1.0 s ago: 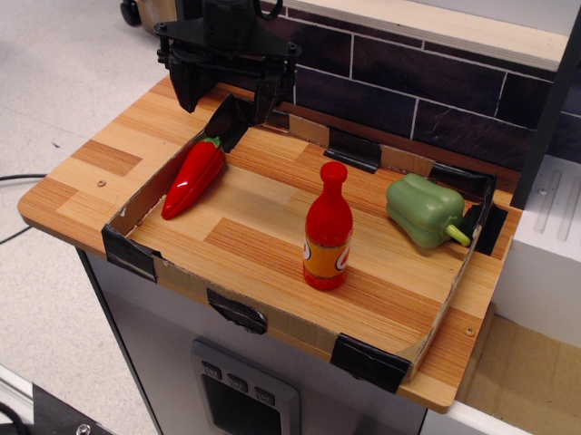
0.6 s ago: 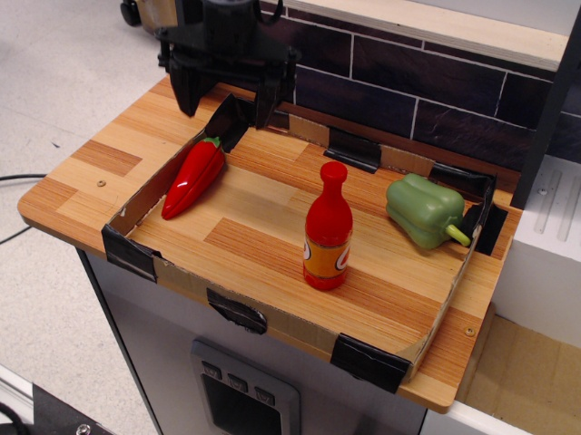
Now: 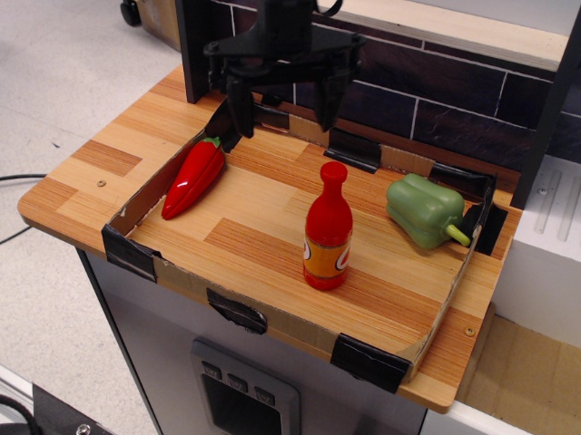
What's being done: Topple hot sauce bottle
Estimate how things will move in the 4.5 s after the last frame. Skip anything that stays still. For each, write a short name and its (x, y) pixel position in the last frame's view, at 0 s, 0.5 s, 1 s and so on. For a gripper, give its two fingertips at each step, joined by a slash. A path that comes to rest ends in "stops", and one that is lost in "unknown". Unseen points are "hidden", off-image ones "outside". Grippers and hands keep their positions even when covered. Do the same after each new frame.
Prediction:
red hot sauce bottle: (328, 232) (328, 232) (329, 231) (325, 215) (290, 146) (290, 144) (298, 165) (306, 202) (309, 223) (317, 223)
black robot gripper: (246, 136)/(326, 130) (282, 171)/(366, 165) (308, 205)/(368, 201) (315, 202)/(351, 199) (277, 145)/(314, 139) (275, 150)/(312, 142) (292, 198)/(325, 190) (310, 255)/(345, 247) (324, 297)/(366, 288) (301, 276)/(378, 258)

